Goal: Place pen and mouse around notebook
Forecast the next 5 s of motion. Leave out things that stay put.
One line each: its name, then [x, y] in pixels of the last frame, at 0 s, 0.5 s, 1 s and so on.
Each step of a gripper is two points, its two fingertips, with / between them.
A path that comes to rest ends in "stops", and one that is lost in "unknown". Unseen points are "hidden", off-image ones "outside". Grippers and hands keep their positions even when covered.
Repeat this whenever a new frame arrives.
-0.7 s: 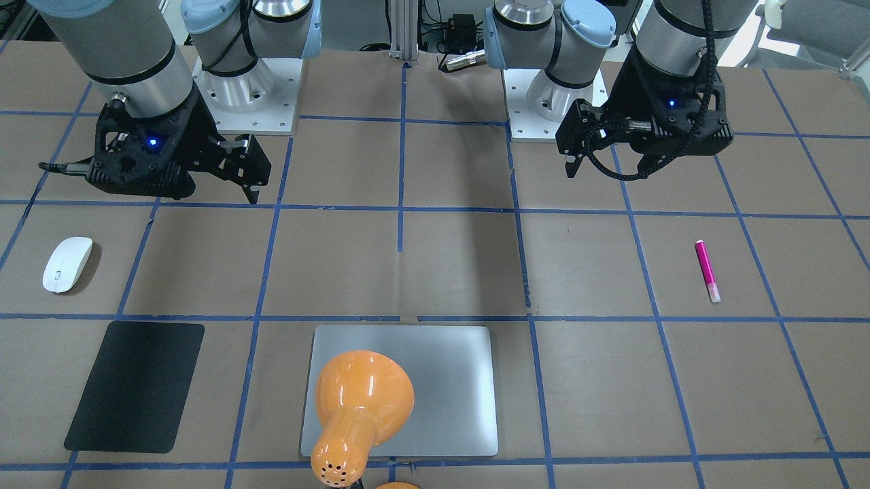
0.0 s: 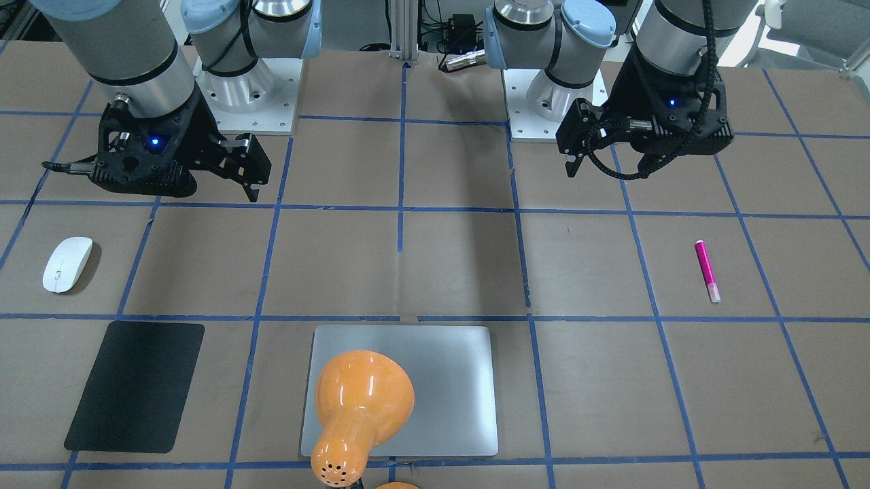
white computer mouse: [68, 264] [68, 264] [68, 264] [68, 264] [68, 264] [69, 264] [67, 265] [73, 278] [98, 312] [122, 346] [132, 358]
pink pen: [707, 272] [707, 272] [707, 272] [707, 272] [707, 272] [714, 269] [714, 264] [668, 257] [567, 255] [465, 252] [421, 258]
robot's left gripper: [644, 174]/[578, 173] [731, 194]/[671, 195] [756, 247]/[706, 243] [727, 268]/[683, 262] [717, 273]/[688, 269] [708, 273]/[700, 272] [725, 261]/[718, 262] [679, 259]/[672, 263] [562, 256]/[557, 263] [459, 246]/[456, 254] [413, 258]/[412, 265]
robot's right gripper: [252, 199]/[184, 194] [186, 224]/[122, 220] [99, 256]/[41, 259] [79, 264]/[27, 266] [89, 263]/[39, 265] [94, 261]/[48, 263] [89, 264]/[57, 266] [75, 268]/[40, 270] [103, 318]/[64, 321] [146, 351]/[111, 354] [154, 356]/[120, 357]

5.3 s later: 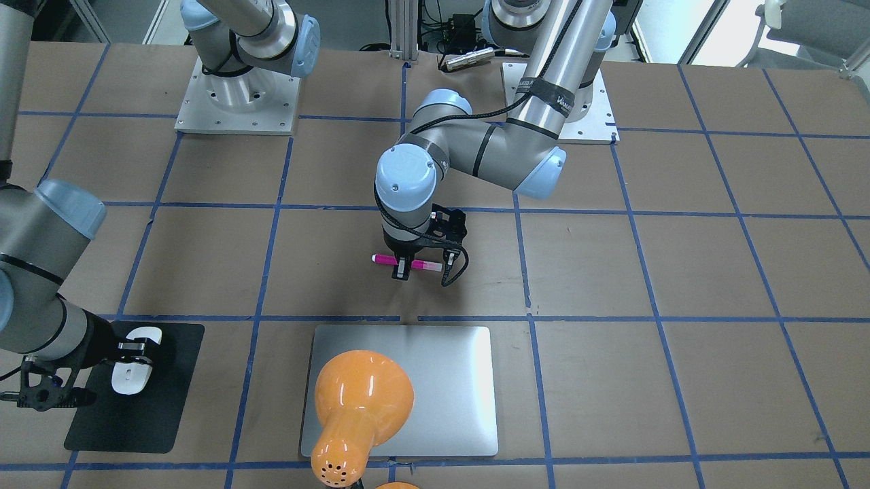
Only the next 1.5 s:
robot's left gripper: [408, 258]/[406, 268] [423, 235]/[405, 269] [503, 204]/[453, 221] [591, 198]/[532, 202]
robot's right gripper: [157, 360]/[123, 360] [154, 368]/[99, 367] [193, 315]/[132, 318] [274, 202]/[209, 203]

